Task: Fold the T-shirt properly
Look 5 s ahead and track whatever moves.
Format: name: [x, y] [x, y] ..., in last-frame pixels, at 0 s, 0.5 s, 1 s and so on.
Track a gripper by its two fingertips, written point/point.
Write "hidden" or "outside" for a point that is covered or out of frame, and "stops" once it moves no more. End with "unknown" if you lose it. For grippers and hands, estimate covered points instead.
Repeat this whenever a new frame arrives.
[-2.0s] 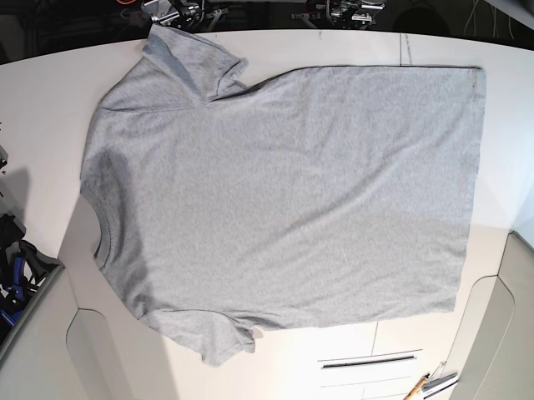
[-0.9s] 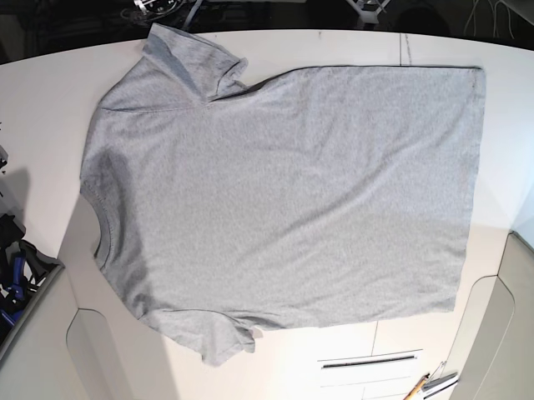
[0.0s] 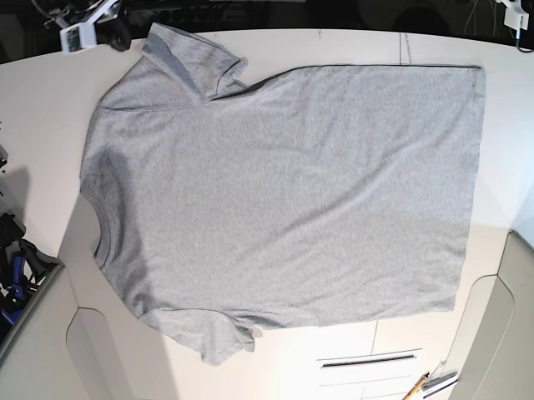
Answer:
grey T-shirt: [277, 194] [277, 194] [277, 194] [277, 194] [277, 194] [277, 194] [277, 194] [276, 190] [278, 167] [281, 151] [278, 169]
robot's left gripper: [455, 5]/[455, 5] [475, 49]/[474, 49] [479, 54]/[471, 54] [478, 70]/[470, 70] [482, 87]/[470, 86] [494, 99]/[481, 101] [478, 80]/[470, 84] [468, 75]/[468, 76] [495, 56]/[494, 57] [518, 66]/[517, 66] [485, 115]/[484, 115]
robot's right gripper: [115, 49]/[115, 49] [49, 106]/[49, 106] [73, 102]/[57, 93] [105, 117]/[91, 108] [118, 110]/[116, 110] [118, 110]/[116, 110] [117, 110]/[116, 109] [119, 107]/[117, 107] [109, 66]/[107, 65] [113, 57]/[111, 57] [97, 141]/[94, 141]

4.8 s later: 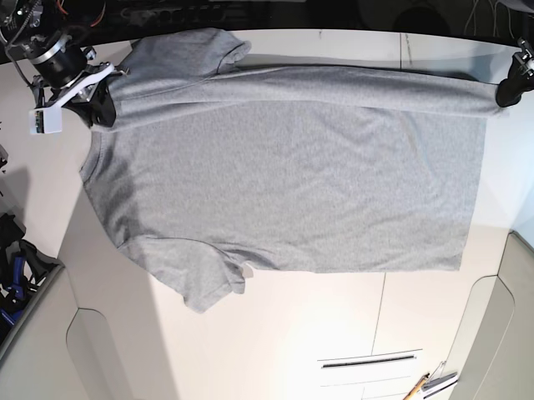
grey T-shirt: [279, 168] [278, 171] [277, 172] [277, 173] [276, 173] [276, 173] [275, 173] [276, 177] stops
robot's left gripper: [499, 103]/[498, 103] [488, 118]/[486, 118] [494, 129]/[492, 129] [502, 129]/[492, 130] [507, 130]/[497, 131] [507, 130]/[497, 132] [507, 130]/[497, 132] [507, 130]/[497, 132] [507, 130]/[497, 132] [507, 130]/[497, 132] [485, 129]/[484, 129]
robot's right gripper: [99, 121]/[97, 121] [114, 138]/[112, 137] [114, 151]/[112, 151] [104, 150]/[85, 147] [108, 81]/[90, 79] [159, 68]/[143, 66] [173, 60]/[164, 60] [174, 83]/[173, 83] [186, 175]/[185, 175] [199, 193]/[176, 200] [114, 173]/[114, 173]

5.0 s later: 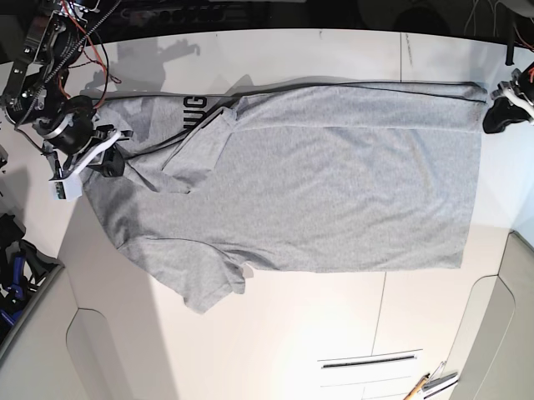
grey T-shirt: [277, 180] [279, 167] [280, 153] [282, 140] stops
robot's left gripper: [485, 129]/[484, 129] [448, 106]/[448, 106] [465, 64]/[464, 64] [514, 96]/[505, 96] [519, 99]/[510, 98] [521, 113]/[510, 112] [528, 154]/[516, 154] [490, 222]/[467, 226] [476, 231]/[459, 242] [462, 231]/[453, 235] [472, 243]/[471, 244]
robot's right gripper: [114, 173]/[114, 173] [116, 131]/[116, 131] [110, 90]/[110, 90] [98, 127]/[91, 128] [72, 231]/[50, 230] [125, 214]/[109, 209] [145, 198]/[143, 198] [145, 198]/[143, 198] [145, 198]/[143, 198] [145, 198]/[143, 198] [131, 204]/[129, 204]

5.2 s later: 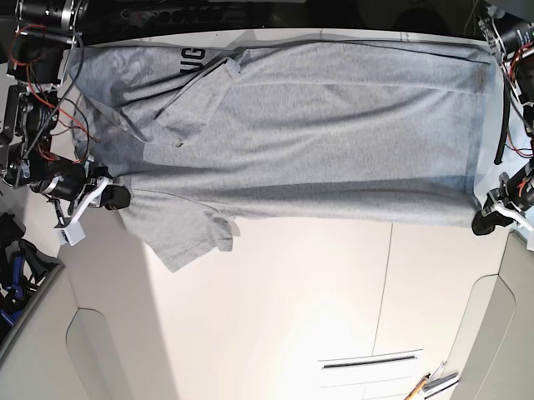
grey T-shirt: [279, 135] [278, 115] [278, 102] [278, 102] [278, 102] [280, 100] [285, 97] stops
robot's left gripper: [475, 234]/[474, 234] [505, 179]/[503, 179] [499, 148]/[493, 149] [500, 155]/[492, 157] [501, 156]/[492, 158] [501, 156]/[492, 158] [501, 157]/[492, 158] [501, 156]/[492, 158] [527, 143]/[517, 147] [518, 121]/[505, 126] [518, 112]/[508, 120]
robot's right gripper: [120, 203]/[119, 203] [123, 148]/[120, 149] [126, 130]/[111, 136] [115, 200]/[96, 208] [138, 195]/[115, 199] [179, 186]/[179, 186] [208, 152]/[207, 152] [230, 91]/[229, 91] [210, 129]/[184, 141] [152, 154]/[126, 161] [154, 156]/[128, 162]

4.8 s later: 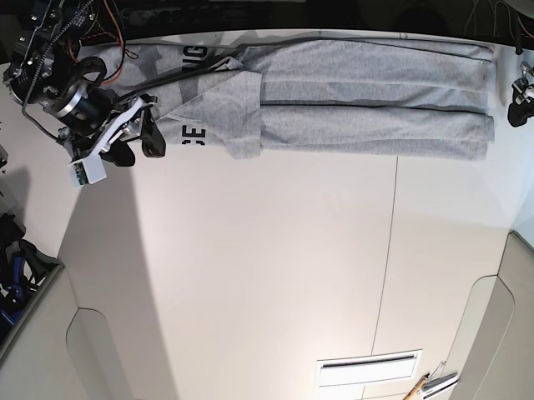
grey T-shirt: [285, 95] [285, 95] [285, 96] [285, 97] [285, 97] [285, 97] [284, 97] [278, 98] [268, 98] [247, 97] [229, 95]
robot's left gripper: [523, 120]/[510, 125] [509, 112]/[502, 121] [481, 112]/[476, 119] [466, 120]/[459, 126] [490, 121]/[481, 127] [498, 120]/[486, 126] [466, 125]/[454, 128] [470, 126]/[468, 126] [447, 152]/[446, 151] [355, 120]/[353, 119] [294, 127]/[293, 126]
robot's right gripper: [153, 155]/[127, 161] [156, 156]/[130, 163] [156, 156]/[130, 163] [156, 156]/[130, 163] [156, 156]/[130, 163] [156, 156]/[130, 163] [156, 156]/[130, 163] [154, 156]/[128, 162] [113, 153]/[87, 156] [64, 153]/[39, 152] [64, 155]/[39, 154]

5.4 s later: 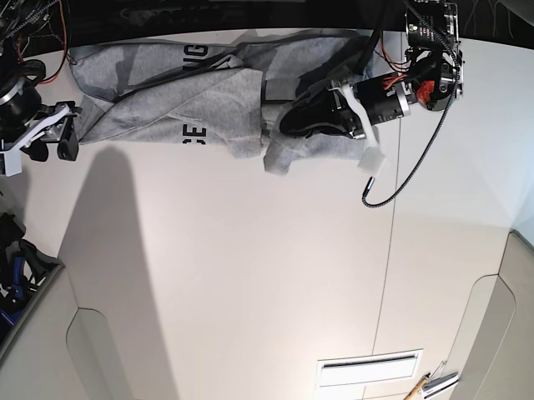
robot's left gripper: [287, 128]/[285, 126] [316, 147]/[304, 136] [346, 115]/[332, 104] [327, 107]/[313, 95] [301, 98]/[300, 97] [244, 70]/[244, 69] [240, 74]/[231, 57] [242, 75]/[235, 58] [242, 82]/[234, 59] [234, 112]/[223, 76] [243, 123]/[229, 89]
robot's right gripper: [65, 156]/[40, 155] [65, 156]/[40, 155] [65, 156]/[40, 155] [65, 157]/[40, 156] [65, 157]/[40, 156] [65, 157]/[40, 156] [64, 157]/[39, 156] [28, 157]/[4, 155] [26, 128]/[8, 123] [28, 128]/[10, 122] [54, 109]/[35, 105]

